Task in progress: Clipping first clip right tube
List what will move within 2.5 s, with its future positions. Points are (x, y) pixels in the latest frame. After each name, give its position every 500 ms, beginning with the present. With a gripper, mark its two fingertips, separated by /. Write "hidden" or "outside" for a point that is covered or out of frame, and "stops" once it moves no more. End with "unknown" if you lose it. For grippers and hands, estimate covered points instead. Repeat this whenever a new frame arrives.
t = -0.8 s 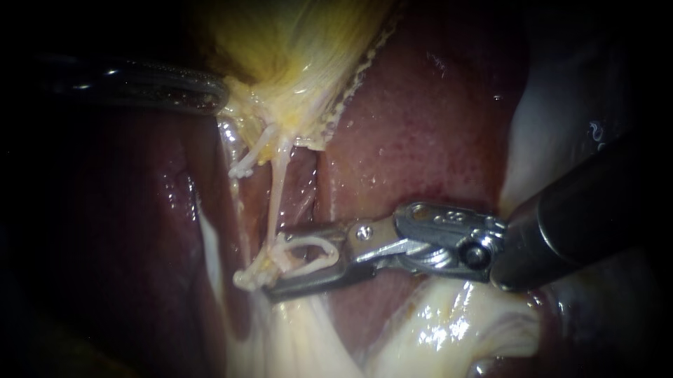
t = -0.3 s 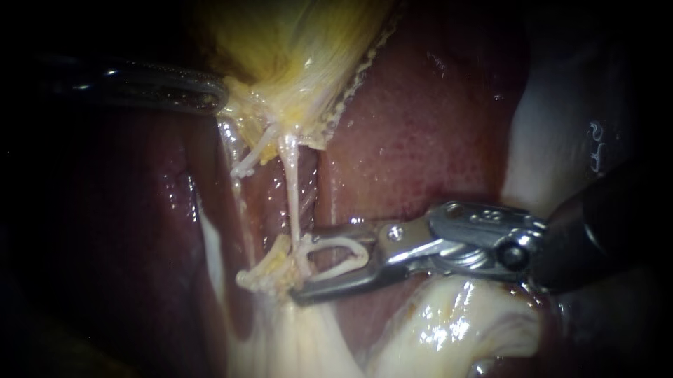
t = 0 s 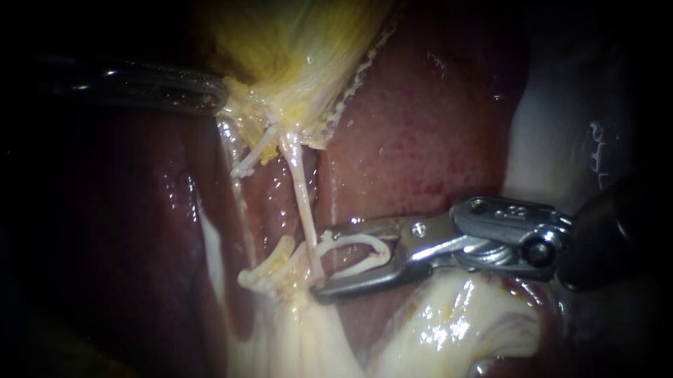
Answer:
white surgical clip: (352, 255) (355, 246) (339, 240) (318, 254) (315, 268) (319, 266)
right gripper: (319, 235)/(311, 293) (320, 229)/(317, 282) (307, 225)/(302, 273) (283, 236)/(278, 291) (274, 249)/(274, 307) (274, 262)/(276, 295)

